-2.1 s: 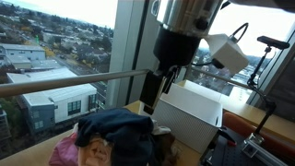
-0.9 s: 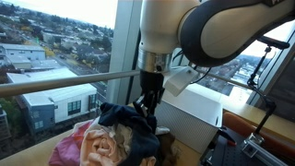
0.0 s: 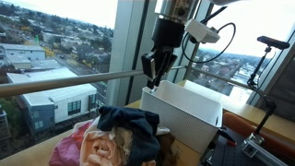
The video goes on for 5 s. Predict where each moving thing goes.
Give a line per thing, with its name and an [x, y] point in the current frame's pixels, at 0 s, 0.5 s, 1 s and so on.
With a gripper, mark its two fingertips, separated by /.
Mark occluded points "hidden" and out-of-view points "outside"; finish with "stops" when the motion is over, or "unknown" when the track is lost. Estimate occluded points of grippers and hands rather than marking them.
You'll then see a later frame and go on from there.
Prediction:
dark navy garment: [134, 130] [134, 130] [134, 131] [140, 130] [146, 107] [160, 72] [176, 42] [188, 43] [187, 59] [181, 82] [174, 104]
white towel: [119, 134] [119, 134] [119, 134] [119, 134] [119, 134] [118, 133] [115, 132] stops
gripper: [155, 85]/[150, 87] [159, 105]/[146, 116] [157, 127]/[145, 142] [154, 131]/[150, 136] [156, 99]/[155, 100] [173, 36]/[172, 35] outside outside [208, 17]/[203, 13] [198, 25]/[188, 17] [173, 69]/[161, 69]

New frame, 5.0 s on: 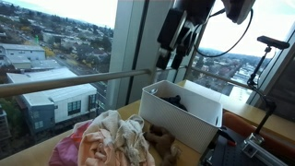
peach printed shirt: [105, 149] [105, 150] [105, 151] [107, 151] [110, 151] [120, 133] [134, 110] [169, 52] [182, 52] [185, 62] [187, 74]
beige fringed cloth: [118, 133] [118, 133] [120, 136] [120, 132] [121, 127] [135, 77] [148, 30] [158, 5] [175, 12] [181, 27] [183, 45]
gripper: [173, 69]/[161, 69] [146, 116]/[130, 131] [136, 143]/[120, 159] [131, 153]/[120, 164] [135, 137]/[134, 138] [143, 93]/[143, 93] [157, 28]/[157, 28] outside outside [190, 21]/[190, 21] [189, 40]/[189, 40]

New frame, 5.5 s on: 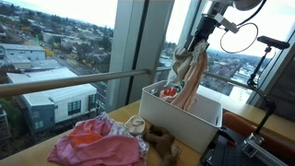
peach printed shirt: [188, 85] [191, 95] [191, 108] [191, 114] stops
beige fringed cloth: [185, 61] [184, 76] [176, 94] [172, 103] [172, 103] [172, 103] hidden hidden hidden hidden hidden
purple checkered cloth: [122, 135] [122, 135] [122, 135] [122, 135] [122, 135] [122, 135] [121, 134] [120, 133] [118, 132] [117, 131] [116, 130]
gripper: [191, 59]/[191, 59] [196, 65]/[191, 64] [200, 55]/[190, 52] [192, 50]/[181, 46] [174, 71]/[162, 74] [154, 97]/[142, 107] [144, 116]/[134, 130] [148, 146]/[141, 164] [150, 147]/[142, 163] [146, 147]/[143, 153] [145, 146]/[144, 148]

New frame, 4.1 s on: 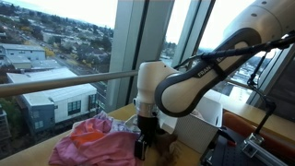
pink shirt with orange print: [95, 145] [97, 145] [98, 145] [101, 145] [121, 141] [140, 114] [159, 75] [181, 33] [200, 3] [195, 13] [186, 37]
purple checkered cloth: [118, 132] [117, 131] [116, 130] [115, 128] [124, 121] [148, 97] [170, 75] [190, 56] [207, 45] [197, 57] [184, 70]
white towel: [113, 132] [112, 132] [111, 131] [111, 131] hidden [127, 137] stops
gripper: [149, 147]/[142, 160] [145, 147]/[143, 150] [145, 146]/[144, 148] [144, 139]/[143, 141] [153, 114]/[152, 116] [165, 64]/[164, 65] outside outside outside outside outside

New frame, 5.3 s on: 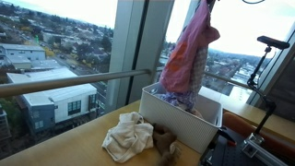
pink shirt with orange print: [188, 52] [185, 72] [182, 92] [181, 103] [181, 103] [181, 103] [181, 103] hidden hidden hidden [181, 104]
purple checkered cloth: [187, 77] [180, 84] [172, 91] [169, 94] [169, 94] [169, 94] [169, 94] [169, 94] hidden hidden [170, 95]
white towel: [128, 137] [128, 137] [128, 137] [128, 137] [128, 137] [128, 137] [128, 137] [127, 137] [123, 137] [117, 138] [117, 137]
brown plush horse: [165, 144] [165, 144] [165, 144] [165, 144] [165, 144] [165, 144] [165, 144] [164, 144] [161, 147] [160, 147] [163, 131]
gripper: [206, 5]/[206, 5] [204, 29]/[203, 29] [208, 34]/[204, 32] [202, 39]/[196, 36] [192, 73]/[187, 78] [186, 111]/[180, 124] [180, 136]/[173, 151] [170, 142]/[161, 156] [163, 150]/[154, 164] [158, 156]/[154, 163] [162, 142]/[161, 143]

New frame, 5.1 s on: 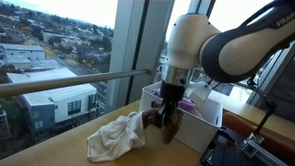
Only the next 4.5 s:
white towel: [118, 137] [129, 118] [121, 128] stops
brown plush horse: [165, 123] [176, 70] [189, 52] [187, 58] [175, 91] [177, 97] stops
gripper: [163, 128]/[163, 128] [175, 75]/[175, 75] [188, 59]/[188, 59] [188, 63]/[187, 63] [187, 57]/[180, 57] [180, 57]/[169, 57] [169, 79]/[160, 88] [167, 92]/[165, 109] [155, 86]/[158, 104] [132, 85]/[131, 101]

